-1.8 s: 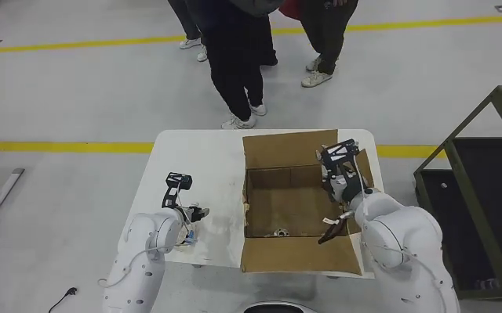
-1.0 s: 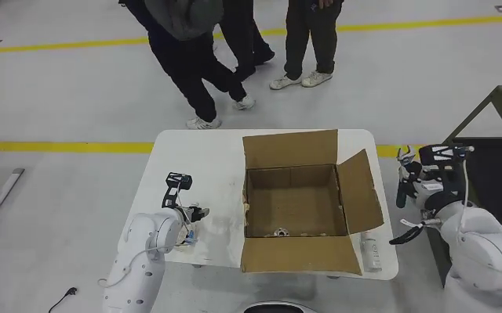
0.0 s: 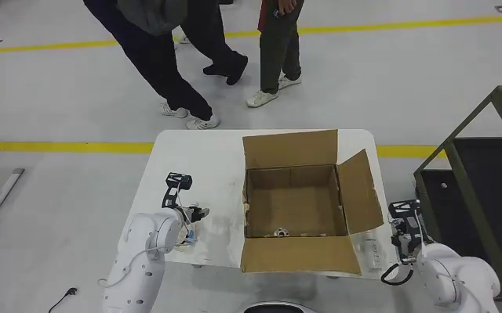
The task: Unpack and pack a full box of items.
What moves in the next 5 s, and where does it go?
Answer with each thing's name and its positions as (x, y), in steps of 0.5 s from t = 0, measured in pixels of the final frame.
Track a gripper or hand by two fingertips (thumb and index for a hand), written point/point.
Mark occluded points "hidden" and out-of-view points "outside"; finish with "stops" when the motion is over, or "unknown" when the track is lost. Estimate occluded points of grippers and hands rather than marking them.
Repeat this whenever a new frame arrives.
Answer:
green-handled adjustable wrench: (401, 239) (390, 248) (382, 251) (378, 251) (376, 251) (376, 251) hidden hidden hidden hidden hidden
small clear bottle with white label: (371, 251) (371, 251) (370, 251) (364, 251) (358, 252) (350, 254) (350, 254) (350, 254) (350, 254) hidden hidden
right gripper: (396, 237)/(402, 236) (384, 246)/(391, 244) (377, 248)/(384, 247) (373, 249)/(381, 248) (370, 248)/(385, 246) (407, 210)/(424, 207) (373, 210)/(389, 205) (339, 210)/(355, 203) (313, 211)/(329, 203) (300, 215)/(316, 206) (289, 218)/(305, 209)
bystander's hand: (281, 13)/(287, 14) (248, 23)/(254, 25) (204, 28)/(211, 32) (221, 36)/(230, 36) (143, 23)/(151, 26) (140, 30)/(147, 32) (134, 28)/(142, 29) (128, 26)/(136, 27) (120, 23)/(128, 24) (108, 19)/(116, 20) (96, 18)/(104, 19)

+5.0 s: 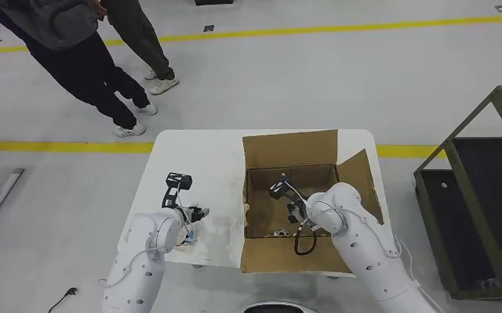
right gripper: (289, 218)/(305, 209) (286, 223)/(302, 217) (283, 227)/(300, 224) (279, 229)/(295, 226) (275, 230)/(291, 228) (272, 231)/(288, 230) (270, 230)/(287, 228) (271, 233)/(288, 228) (270, 232)/(287, 227) stops
bystander's hand: (96, 18)/(104, 19) (99, 14)/(106, 15) (99, 11)/(107, 13) (92, 13)/(100, 15) (85, 16)/(93, 17) (80, 19)/(88, 20) (80, 29)/(88, 29) (46, 30)/(55, 29) (15, 30)/(23, 29) outside outside

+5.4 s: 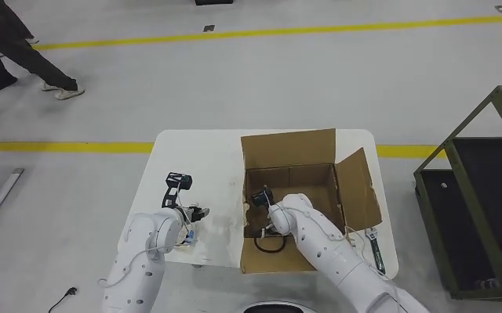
round metal flange: (275, 232) (288, 223) (289, 224) (288, 223) (288, 222) (287, 221) (287, 214) (294, 203) (311, 188) (343, 182) (382, 205)
right gripper: (269, 231)/(282, 227) (282, 222)/(294, 219) (283, 222)/(295, 219) (283, 222)/(295, 218) (282, 221)/(295, 218) (282, 221)/(294, 218) (282, 214)/(293, 211) (289, 205)/(299, 201) (307, 191)/(316, 186) (339, 185)/(347, 179) (379, 209)/(385, 201)

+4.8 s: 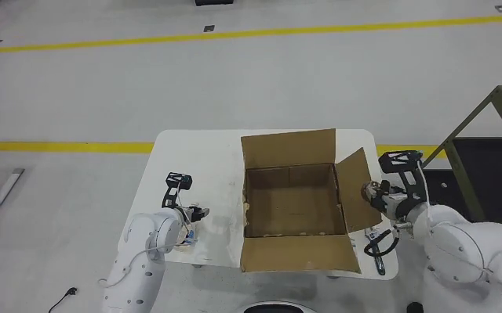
round metal flange: (371, 192) (398, 226) (389, 238) (381, 236) (377, 227) (376, 219) (376, 214) stops
right gripper: (368, 195)/(375, 187) (395, 229)/(401, 221) (386, 242)/(391, 234) (377, 239)/(382, 232) (374, 229)/(378, 222) (373, 221)/(377, 214) (372, 218)/(377, 207) (373, 200)/(383, 192) (392, 194)/(399, 184) (401, 191)/(410, 176) (399, 191)/(410, 173)

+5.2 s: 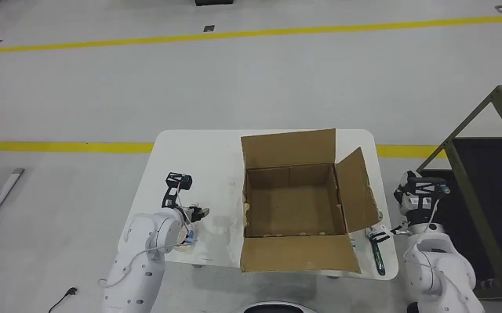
clear water bottle with blue label: (187, 227) (187, 227) (187, 227) (188, 227) (188, 226) (188, 225) (186, 212) (186, 204) stops
left gripper: (209, 210)/(177, 213) (209, 222)/(178, 219) (209, 228)/(177, 221) (206, 228)/(177, 222) (201, 229)/(179, 223) (196, 230)/(180, 224) (194, 217)/(179, 210) (195, 210)/(179, 202) stops
right gripper: (396, 192)/(408, 174) (396, 192)/(408, 174) (396, 192)/(408, 174) (396, 192)/(408, 174) (396, 192)/(408, 174) (396, 192)/(408, 174) (396, 192)/(408, 174) (393, 192)/(404, 173) (380, 195)/(399, 178) (362, 200)/(395, 189) (358, 202)/(378, 193)

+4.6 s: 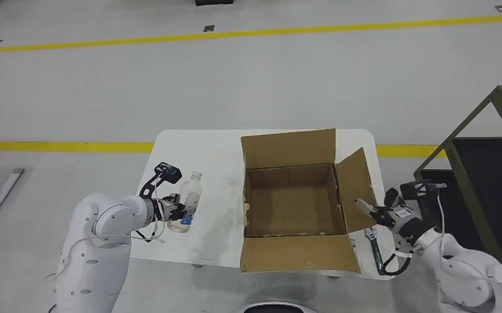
clear water bottle with blue label: (187, 203) (187, 203) (187, 203) (175, 179) (188, 172) (203, 167) (215, 178) (226, 189) (236, 199) (239, 206) (241, 209)
open cardboard box: (299, 202) (292, 203) (285, 205) (275, 207) (270, 207) (267, 207) (266, 208) (265, 209) (264, 209) stops
left gripper: (196, 209)/(180, 201) (196, 209)/(180, 201) (196, 209)/(180, 201) (185, 186)/(167, 177) (199, 179)/(181, 169) (213, 174)/(195, 165) (224, 185)/(207, 177) (235, 196)/(218, 190) (243, 207)/(228, 201) (247, 213)/(232, 208) (248, 216)/(233, 211)
right gripper: (356, 201)/(390, 190) (358, 202)/(376, 194) (355, 202)/(362, 196) (345, 203)/(350, 197) (341, 204)/(346, 198) (337, 205)/(343, 199) (337, 208)/(343, 203) (337, 212)/(343, 207) (336, 215)/(342, 209) stops

